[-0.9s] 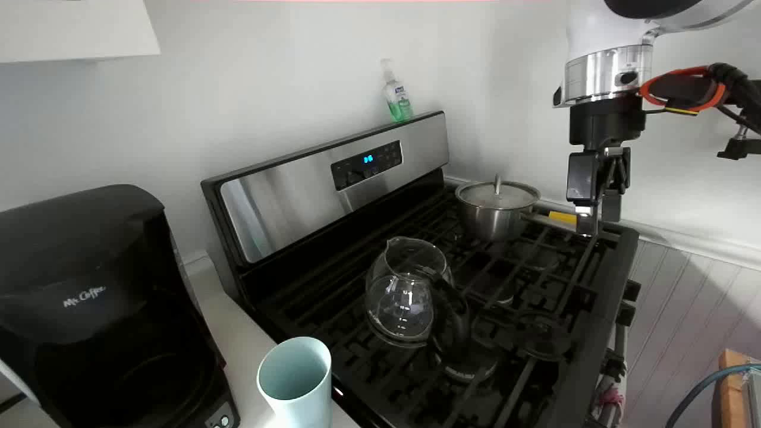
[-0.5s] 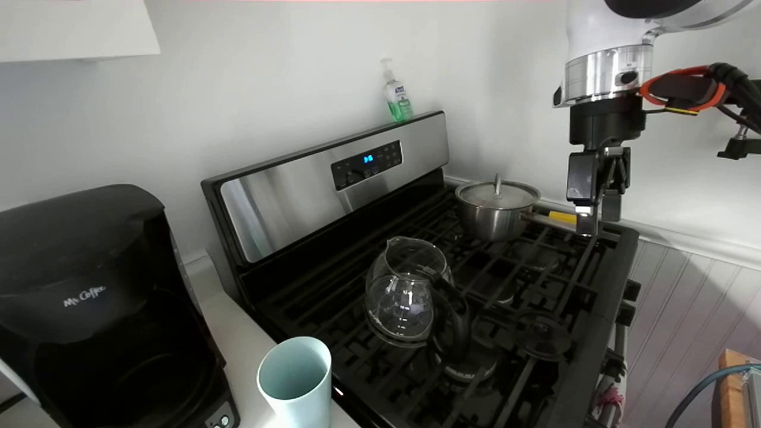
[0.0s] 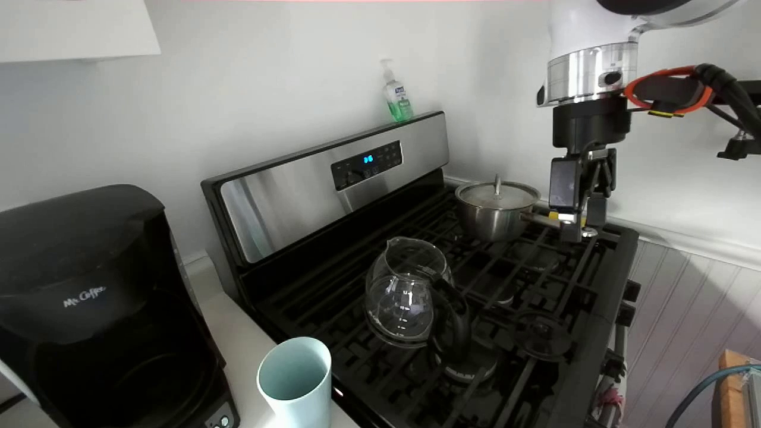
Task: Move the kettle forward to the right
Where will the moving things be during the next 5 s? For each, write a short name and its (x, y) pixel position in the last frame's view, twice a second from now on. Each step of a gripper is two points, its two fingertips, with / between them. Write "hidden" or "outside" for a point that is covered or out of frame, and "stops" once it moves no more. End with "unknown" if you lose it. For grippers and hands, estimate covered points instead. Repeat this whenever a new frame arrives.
glass kettle with black handle: (414, 294) (414, 294) (414, 294) (414, 294) (413, 294) (413, 294) (410, 295) (408, 292) (416, 271) (430, 247) (437, 225)
gripper: (597, 223)/(572, 239) (533, 242)/(493, 263) (492, 256)/(446, 280) (466, 272)/(420, 295) (462, 275)/(418, 299) (452, 293)/(423, 309) (447, 298)/(432, 307) (446, 291)/(430, 301) (450, 269)/(435, 277) (468, 239)/(452, 244) (483, 201)/(468, 204)

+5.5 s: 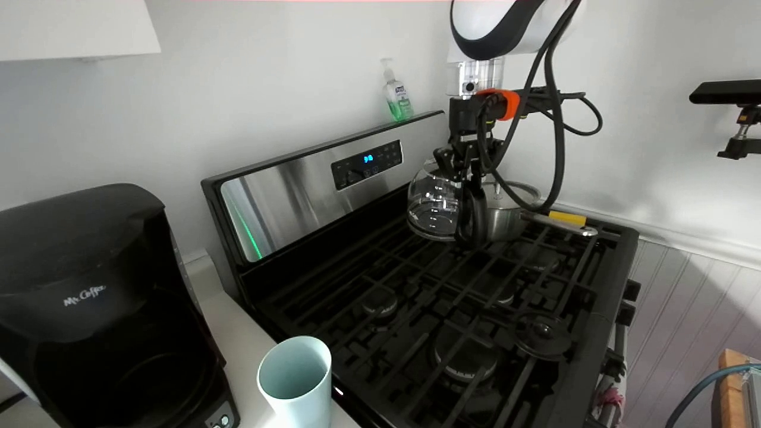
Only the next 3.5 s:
glass kettle with black handle: (444, 204) (432, 213) (421, 221) (407, 220) stops
gripper: (475, 195)/(462, 199) (459, 194)/(446, 198) (449, 210)/(436, 214) (432, 212)/(420, 216) (427, 211)/(415, 215) (426, 210)/(414, 214) (434, 203)/(407, 212) (451, 183)/(414, 194)

